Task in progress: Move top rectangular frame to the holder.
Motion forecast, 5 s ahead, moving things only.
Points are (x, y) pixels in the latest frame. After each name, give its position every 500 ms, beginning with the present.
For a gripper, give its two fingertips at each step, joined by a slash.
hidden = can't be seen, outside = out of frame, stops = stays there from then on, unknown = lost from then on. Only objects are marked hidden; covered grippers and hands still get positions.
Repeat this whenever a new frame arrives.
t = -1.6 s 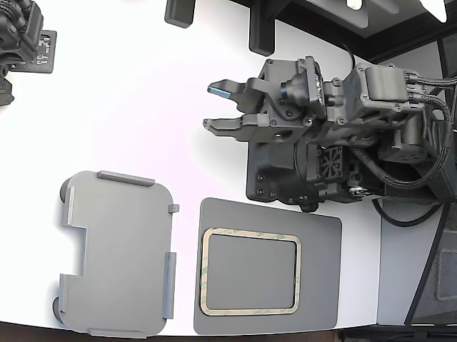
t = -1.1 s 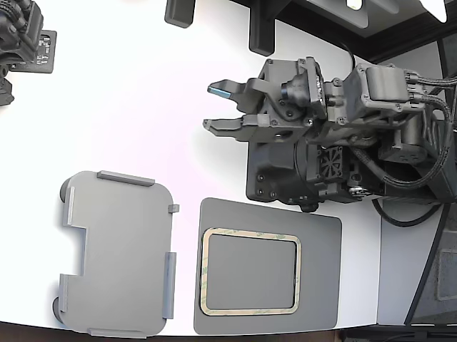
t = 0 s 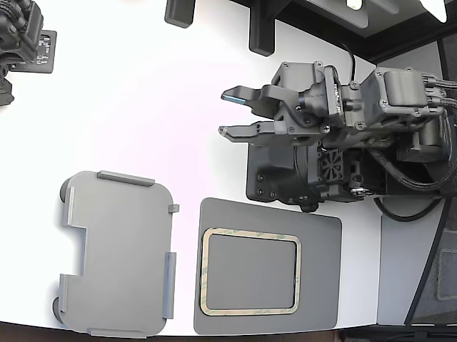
right gripper: (221, 96)/(218, 130) (232, 153)/(231, 182) (242, 209)/(243, 233) (256, 246)/(256, 267) (253, 237)/(252, 256) (248, 230)/(248, 248) (244, 226)/(244, 244) (242, 226)/(242, 243) (240, 228)/(240, 240) (239, 231)/(239, 237) (240, 229)/(240, 234)

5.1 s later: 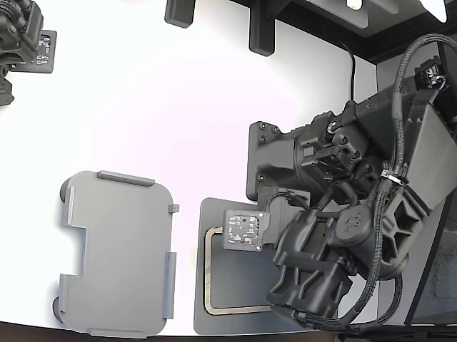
rectangular frame with tan adhesive backing: (254, 269) (219, 296) (178, 307) (129, 268) (122, 265) (132, 260) (127, 257) (125, 257) (126, 255) (125, 255) (123, 257)
right gripper: (241, 229)/(241, 233) (219, 244)/(218, 249) (195, 252)/(193, 257) (165, 233)/(164, 238) (161, 235)/(159, 239) (171, 228)/(169, 233) (166, 224)/(164, 228) (164, 224)/(162, 228) (165, 223)/(163, 227) (163, 224)/(162, 228) (161, 226)/(160, 230)

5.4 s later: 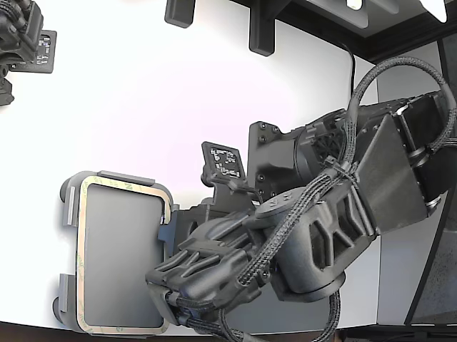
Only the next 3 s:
right gripper: (161, 225)/(160, 230) (157, 215)/(151, 222) (171, 212)/(163, 222) (193, 127)/(179, 132) (207, 53)/(193, 76) (201, 85)/(193, 116) (210, 97)/(204, 129)

